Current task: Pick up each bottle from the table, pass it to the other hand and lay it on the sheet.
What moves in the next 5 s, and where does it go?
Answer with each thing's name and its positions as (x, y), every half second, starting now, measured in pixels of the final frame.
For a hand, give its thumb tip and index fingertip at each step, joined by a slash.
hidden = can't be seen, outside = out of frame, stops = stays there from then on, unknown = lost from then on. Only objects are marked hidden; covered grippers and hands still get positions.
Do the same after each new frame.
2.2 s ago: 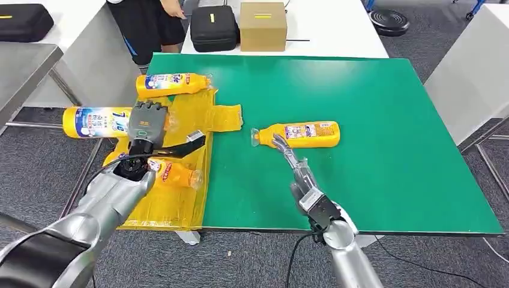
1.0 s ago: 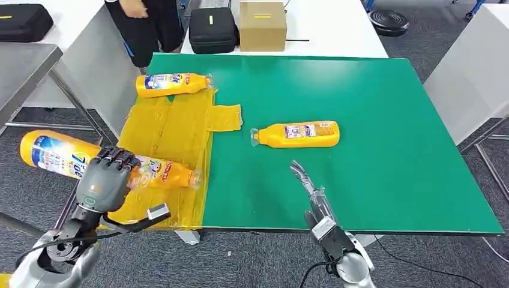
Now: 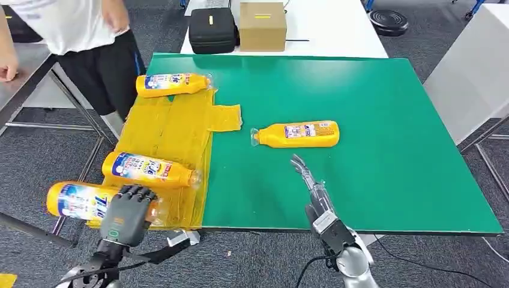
orange detergent bottle: (105, 204) (126, 195) (137, 194) (142, 198) (146, 202) (157, 187) (161, 183) (162, 181) (157, 183) stops
orange detergent bottle: (151, 170) (151, 170) (151, 165) (152, 157) (153, 148) (168, 107) (169, 101) stops
left robot hand: (150, 219)/(154, 197) (165, 212)/(171, 191) (174, 211)/(180, 192) (178, 214)/(184, 196) (182, 216)/(188, 200) (191, 204)/(197, 186) (195, 201)/(200, 182) (196, 200)/(201, 182) (194, 203)/(199, 185) (195, 203)/(204, 172) (196, 202)/(208, 164)
right robot hand: (308, 206)/(293, 155) (307, 203)/(292, 152) (306, 201)/(291, 151) (306, 200)/(290, 150) (305, 199)/(289, 149) (303, 197)/(287, 148) (301, 196)/(284, 148) stops
human hand on the left: (16, 73)/(10, 80) outside outside outside (39, 120)/(49, 127) (27, 144)/(32, 149) (19, 151)/(24, 156) outside outside outside outside
human hand on the right: (110, 27)/(117, 33) (50, 69)/(60, 81) (48, 100)/(64, 106) (85, 123)/(109, 118) (122, 146)/(154, 130) (140, 108)/(162, 94) (132, 103)/(153, 91) (79, 110)/(95, 110) (43, 124)/(51, 129) outside outside

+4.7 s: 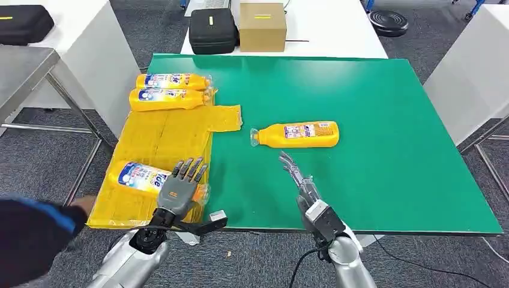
orange detergent bottle: (297, 135) (297, 135) (297, 135) (297, 135) (297, 135) (297, 135) (297, 135) (297, 135) (296, 136) (292, 145) (292, 176)
black round stool: hidden hidden hidden hidden (18, 235) (50, 143) (86, 100) (121, 93) (121, 107) hidden hidden
left robot hand: (196, 202)/(207, 165) (196, 201)/(208, 164) (196, 202)/(207, 165) (192, 205)/(203, 173) (189, 208)/(202, 177) (187, 206)/(199, 168) (189, 191)/(185, 150) (189, 176)/(162, 131) (188, 173)/(162, 131) (191, 167)/(166, 126) (197, 168)/(174, 125)
right robot hand: (300, 198)/(282, 151) (300, 197)/(282, 151) (300, 197)/(282, 150) (300, 197)/(282, 151) (300, 197)/(283, 152) (301, 198)/(284, 154) (298, 189)/(291, 148) (294, 163)/(306, 130) (302, 150)/(313, 119) (304, 139)/(317, 108) (307, 134)/(322, 110)
human hand on the left: outside outside outside outside outside (25, 160)/(56, 183) (84, 115)/(102, 132) (126, 106)/(129, 116) (157, 101)/(157, 112) (271, 135)/(265, 149) (242, 129)/(251, 140)
human hand on the right: outside outside outside outside (10, 189)/(20, 190) (27, 90)/(21, 85) (84, 64)/(82, 60) (134, 73)/(141, 73) (135, 80)/(142, 80) outside (141, 64)/(146, 65)

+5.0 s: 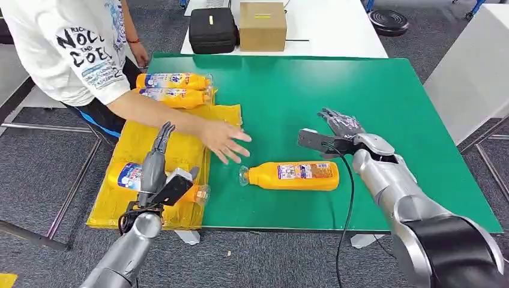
orange detergent bottle: (157, 181) (157, 181) (157, 181) (157, 176) (160, 148) (163, 121) (164, 115) stops
orange detergent bottle: (292, 176) (292, 176) (292, 176) (292, 177) (292, 177) (292, 177) (292, 177) (291, 175) (282, 171) (282, 171) (278, 163)
left robot hand: (197, 168)/(174, 125) (196, 170)/(173, 127) (194, 173)/(172, 130) (192, 175)/(169, 132) (186, 173)/(159, 132) (179, 172)/(148, 133) stops
right robot hand: (307, 134)/(322, 110) (300, 135)/(314, 100) (293, 137)/(306, 89) (290, 142)/(300, 86) (300, 161)/(304, 112) (310, 179)/(308, 137) (317, 198)/(311, 153) (317, 197)/(311, 151) (305, 188)/(299, 148) (305, 187)/(295, 156) (303, 179)/(295, 150)
human hand on the left: (242, 129)/(251, 140) (205, 109)/(209, 119) (168, 89)/(168, 97) (139, 75)/(137, 83) (144, 84)/(144, 96) (149, 94)/(150, 109) (132, 61)/(134, 67) (117, 2)/(122, 2) outside (150, 55)/(149, 63) (151, 49)/(150, 57)

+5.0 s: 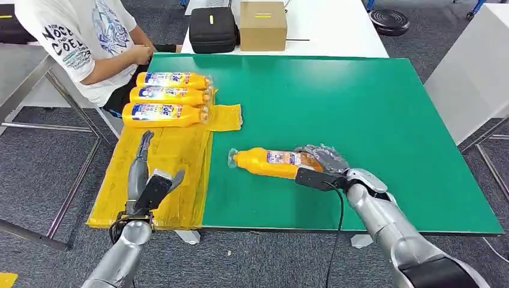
orange detergent bottle: (278, 163) (269, 149) (245, 163) (222, 176) (212, 177) (206, 175) (195, 180) (193, 186) stops
left robot hand: (183, 170)/(152, 132) (174, 169)/(143, 139) (178, 169)/(154, 138) (182, 169)/(166, 136) (182, 170)/(169, 138) (180, 173)/(170, 141) (175, 171)/(165, 137) (174, 169)/(166, 139) (176, 169)/(165, 147) (177, 168)/(162, 154) (173, 164)/(158, 151)
right robot hand: (303, 179)/(295, 150) (291, 173)/(293, 140) (270, 186)/(269, 152) (249, 199)/(246, 164) (240, 200)/(236, 165) (235, 199)/(231, 163) (223, 205)/(219, 168) (220, 210)/(216, 175) (220, 211)/(216, 177) (222, 209)/(218, 174) (230, 199)/(225, 155)
human hand on the left: (151, 49)/(150, 57) (152, 53)/(150, 60) (143, 72)/(143, 79) (134, 92)/(137, 98) (132, 95)/(136, 101) stops
human hand on the right: outside outside outside outside outside outside (184, 28)/(192, 10) (184, 33)/(191, 17) (184, 37)/(190, 20) (184, 38)/(191, 20) (188, 29)/(194, 15)

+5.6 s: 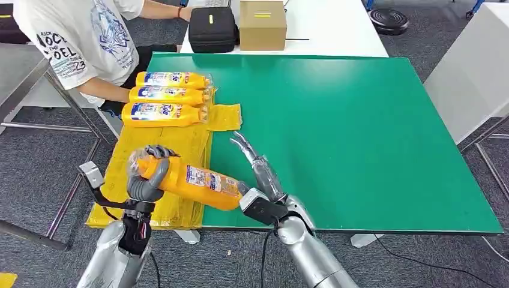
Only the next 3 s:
orange detergent bottle: (188, 181) (161, 154) (143, 157) (146, 156) (150, 156) (154, 161) (157, 160)
left robot hand: (167, 159)/(153, 147) (143, 140)/(119, 130) (169, 144)/(147, 130) (176, 159)/(168, 144) (184, 174)/(190, 158) (188, 183)/(199, 164) (189, 175)/(198, 155)
right robot hand: (240, 186)/(234, 132) (254, 181)/(250, 134) (266, 184)/(266, 138) (278, 179)/(278, 133) (289, 175)/(289, 128) (294, 174)/(294, 126) (295, 171)/(296, 123)
human hand on the right: (192, 19)/(197, 10) (196, 15)/(201, 10) outside outside outside outside (204, 8)/(208, 3)

